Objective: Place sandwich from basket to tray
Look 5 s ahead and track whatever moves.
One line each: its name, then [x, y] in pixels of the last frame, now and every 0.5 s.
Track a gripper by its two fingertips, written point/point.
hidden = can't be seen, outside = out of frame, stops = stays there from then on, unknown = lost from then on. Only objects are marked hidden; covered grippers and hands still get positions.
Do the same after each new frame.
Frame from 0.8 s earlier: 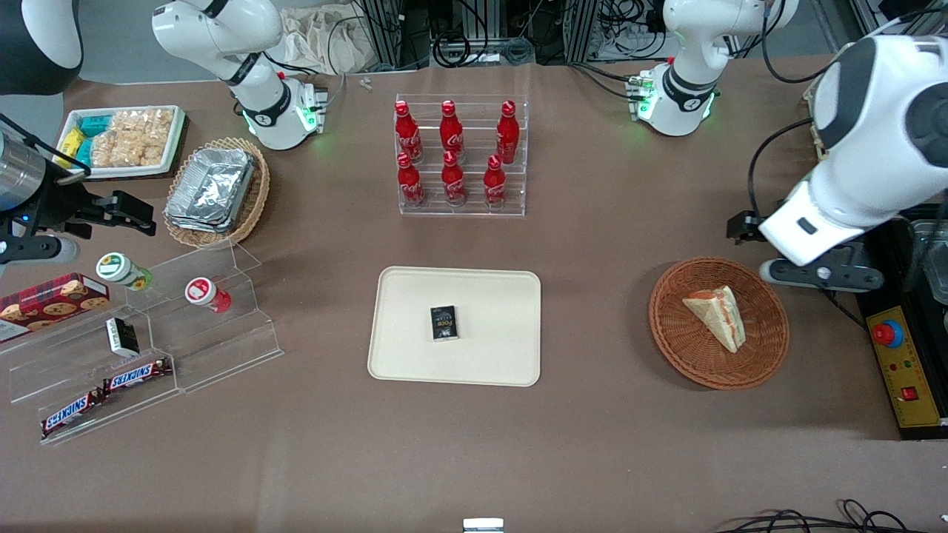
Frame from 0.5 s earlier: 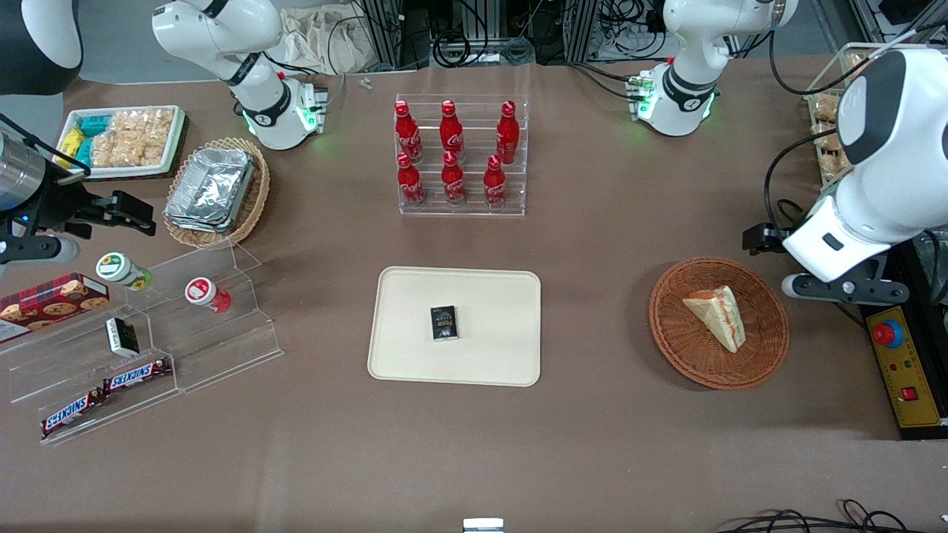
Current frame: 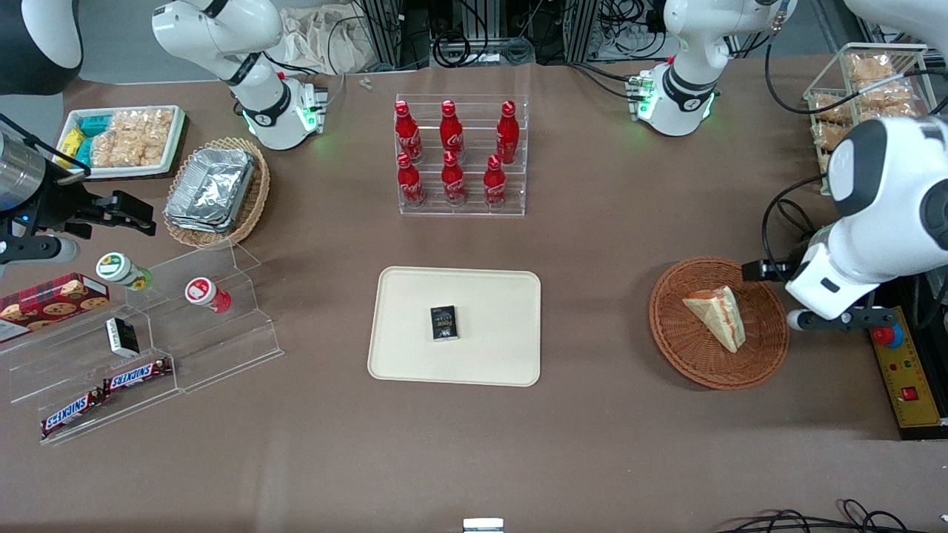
wrapped triangular sandwich: [717, 315] [717, 315] [716, 316] [716, 318] [724, 312] [722, 288] hidden hidden [523, 311] hidden hidden
gripper: [751, 283]/[803, 279] [726, 316]/[758, 289] [716, 322]/[743, 294] [708, 327]/[732, 301] [719, 319]/[728, 308] [751, 279]/[759, 272] [609, 267]/[619, 265] [530, 296]/[539, 295] [517, 305]/[530, 303] [514, 314]/[554, 306] [588, 309]/[635, 293]

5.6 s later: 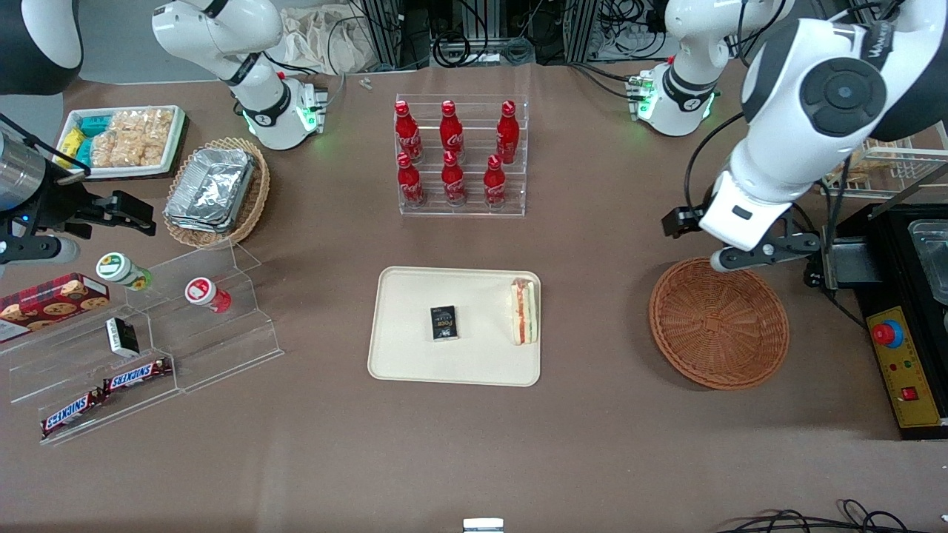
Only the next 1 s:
gripper: [678, 243]/[731, 232] [741, 228]/[796, 222] [795, 196]/[850, 187]

